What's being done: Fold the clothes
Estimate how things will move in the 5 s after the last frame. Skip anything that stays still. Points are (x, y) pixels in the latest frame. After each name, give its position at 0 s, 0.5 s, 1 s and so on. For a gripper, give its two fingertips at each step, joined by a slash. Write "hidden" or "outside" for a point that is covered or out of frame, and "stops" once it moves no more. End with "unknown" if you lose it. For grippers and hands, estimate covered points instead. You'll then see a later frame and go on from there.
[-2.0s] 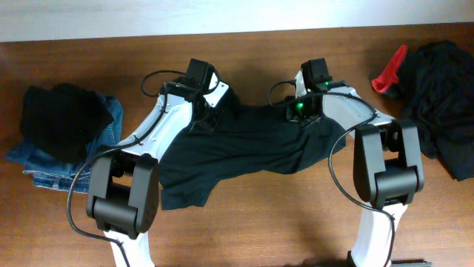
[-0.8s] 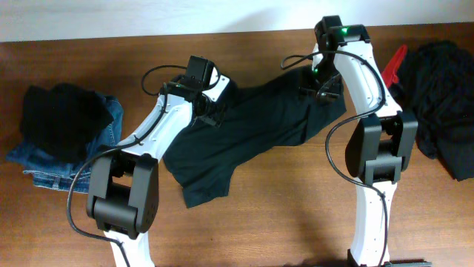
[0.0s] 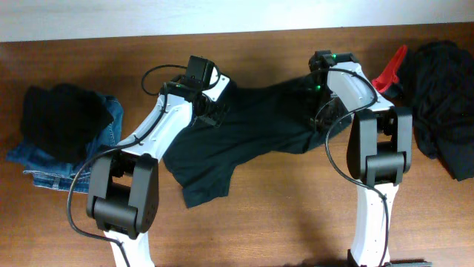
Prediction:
dark green T-shirt: (243, 129) (244, 131) (244, 131) (246, 132) (247, 133) (248, 133) (250, 133) (254, 134) (260, 135) (265, 136) (265, 134)
robot's left gripper: (201, 101)/(222, 111) (201, 101)/(222, 111) (201, 100)/(223, 111) (201, 101)/(222, 112) (201, 101)/(222, 112) (201, 101)/(222, 111) (201, 101)/(222, 111) (201, 101)/(222, 111) (201, 101)/(222, 112) (196, 107)/(217, 118) (200, 117)/(222, 127)
robot's right gripper: (316, 131)/(321, 132) (328, 129)/(330, 129) (316, 128)/(334, 130) (293, 139)/(309, 141) (306, 147)/(307, 147) (316, 159)/(316, 159) (302, 170)/(302, 170) (333, 141)/(333, 141) (325, 171)/(325, 171) (328, 171)/(349, 178) (337, 159)/(359, 169)

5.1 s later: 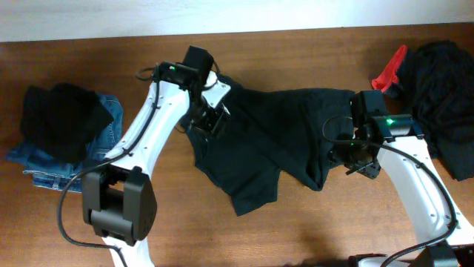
dark green T-shirt: (265, 134) (265, 134) (265, 134) (262, 136) (252, 138) (243, 141) (243, 141) (243, 141) (244, 142) (246, 144) (247, 145)
robot's left gripper: (204, 123)/(226, 133) (217, 176)/(239, 186) (221, 188)/(229, 191) (203, 186)/(203, 186) (166, 177)/(166, 177) (151, 170)/(151, 170) (148, 170)/(165, 168) (166, 165)/(174, 165) (177, 184)/(177, 184) (177, 185)/(177, 185) (175, 182)/(181, 182)
robot's right gripper: (336, 157)/(359, 167) (336, 157)/(358, 167) (336, 158)/(358, 168) (336, 158)/(358, 168) (336, 156)/(358, 166) (330, 157)/(353, 167) (324, 179)/(344, 186) (323, 178)/(337, 183) (330, 199)/(330, 199) (333, 204)/(337, 206) (324, 171)/(332, 174)

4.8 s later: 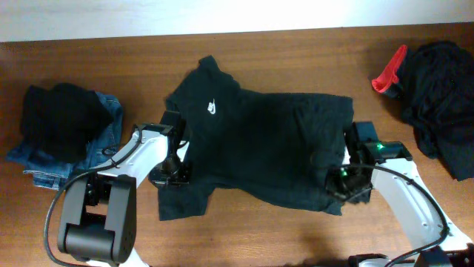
robot's left gripper: (175, 185)/(177, 185) (197, 152)/(206, 154) (262, 148)/(265, 150) (288, 165)/(288, 165) (289, 165)/(289, 165) (281, 164)/(281, 164) (280, 163)/(280, 163) (261, 134)/(268, 137) (172, 96)/(195, 100) (136, 121)/(167, 122) (156, 174)/(184, 172)
robot's right gripper: (328, 193)/(337, 197) (323, 157)/(332, 160) (331, 130)/(332, 130) (329, 119)/(329, 119) (315, 118)/(315, 118) (313, 109)/(313, 110) (325, 96)/(325, 96) (321, 78)/(335, 84) (339, 92)/(357, 96) (351, 130)/(382, 137) (325, 180)/(352, 194)

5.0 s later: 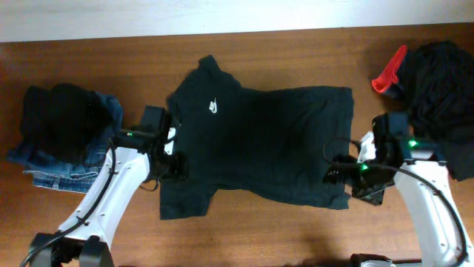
dark green T-shirt: (250, 142) (250, 142) (250, 142) (250, 142) (250, 142) (251, 144) (251, 146) (255, 156) (258, 164) (260, 159) (258, 159)
robot's left gripper: (156, 174)/(184, 172) (158, 206)/(188, 199) (158, 213)/(191, 201) (175, 207)/(176, 207) (178, 209)/(178, 209) (176, 210)/(176, 210) (173, 210)/(173, 210) (168, 203)/(168, 203) (163, 209)/(163, 209) (165, 180)/(165, 180) (172, 166)/(172, 166)
robot's right gripper: (325, 180)/(352, 194) (319, 195)/(345, 211) (319, 192)/(345, 208) (319, 190)/(344, 206) (318, 182)/(344, 202) (320, 195)/(337, 210) (330, 206)/(330, 206) (336, 211)/(336, 211) (340, 227)/(341, 227) (330, 210)/(332, 210) (329, 190)/(332, 192)

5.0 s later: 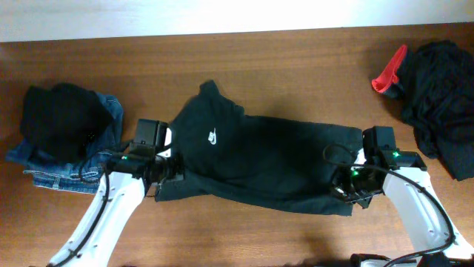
robot's left gripper: (172, 166)/(172, 166) (173, 163)/(173, 163) (173, 163)/(173, 163) (173, 163)/(173, 163) (170, 163)/(170, 163) (169, 160)/(169, 160) (155, 155)/(176, 153) (166, 122)/(189, 124) (179, 85)/(203, 92) (188, 74)/(210, 84) (196, 83)/(210, 89)
robot's right gripper: (329, 190)/(332, 192) (335, 188)/(344, 195) (322, 188)/(340, 205) (322, 189)/(331, 198) (330, 191)/(330, 192) (330, 173)/(335, 178) (327, 175)/(340, 186) (329, 148)/(349, 159) (334, 126)/(358, 138) (341, 129)/(363, 142) (344, 131)/(367, 143)

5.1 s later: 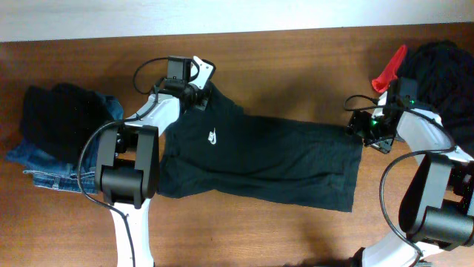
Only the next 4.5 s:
dark green T-shirt: (258, 156) (258, 156) (258, 156) (257, 156) (256, 156) (254, 164) (252, 173) stops
robot's left gripper: (201, 85)/(207, 87) (204, 89)/(204, 89) (203, 88)/(203, 88) (203, 88)/(203, 88) (196, 84)/(196, 84) (191, 107)/(191, 107) (179, 137)/(179, 137) (172, 145)/(172, 145) (164, 146)/(174, 149) (173, 137)/(180, 139)
robot's right gripper: (346, 131)/(368, 143) (358, 131)/(379, 143) (354, 130)/(371, 139) (350, 131)/(355, 134) (352, 136)/(353, 136) (349, 154)/(350, 155) (356, 173)/(357, 173) (362, 175)/(362, 175) (355, 171)/(370, 179) (347, 160)/(377, 177)

